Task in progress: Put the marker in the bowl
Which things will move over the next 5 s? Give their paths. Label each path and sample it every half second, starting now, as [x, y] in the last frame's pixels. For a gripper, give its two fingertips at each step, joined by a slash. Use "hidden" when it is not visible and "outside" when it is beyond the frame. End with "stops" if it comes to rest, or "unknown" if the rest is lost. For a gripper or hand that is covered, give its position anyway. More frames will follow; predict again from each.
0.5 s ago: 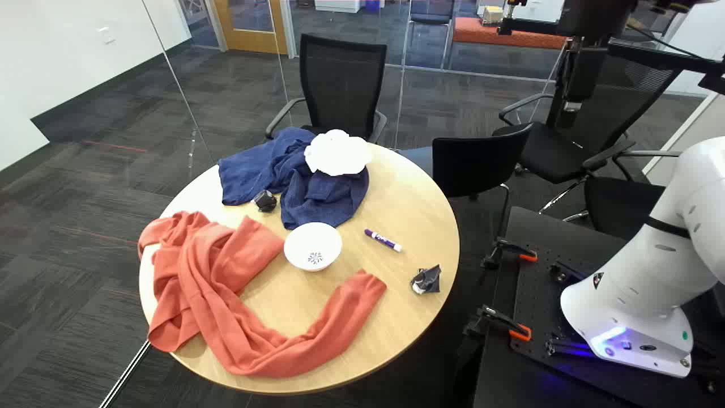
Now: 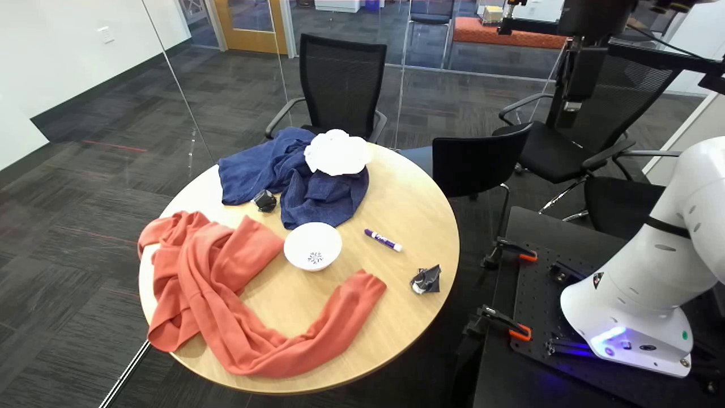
gripper: [553, 111]/[560, 126] [537, 108]/[541, 124] [484, 111]/[475, 127] [446, 140]/[429, 160] [440, 149]/[423, 170] [428, 153]/[410, 172] [411, 181]/[393, 200] [399, 201]/[382, 220] [390, 211]/[373, 230] [391, 218]/[375, 237] [393, 220]/[377, 239]

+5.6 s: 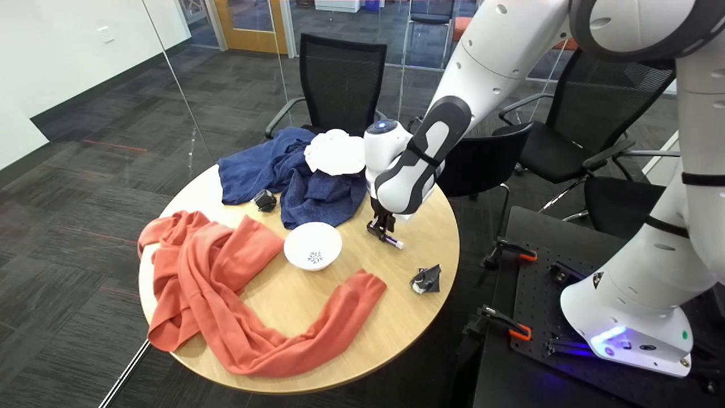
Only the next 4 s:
purple and white marker: [385, 238] [382, 230] [363, 208] [340, 198] [319, 198] [311, 211] [308, 226] [306, 240] [310, 246]
gripper: [390, 230]/[382, 239] [387, 231]/[383, 235] [365, 204]/[362, 208] [338, 191]/[334, 195] [321, 192]/[315, 195] [317, 206]/[311, 209] [318, 222]/[312, 225] [318, 227]/[308, 233] [326, 222]/[299, 236]

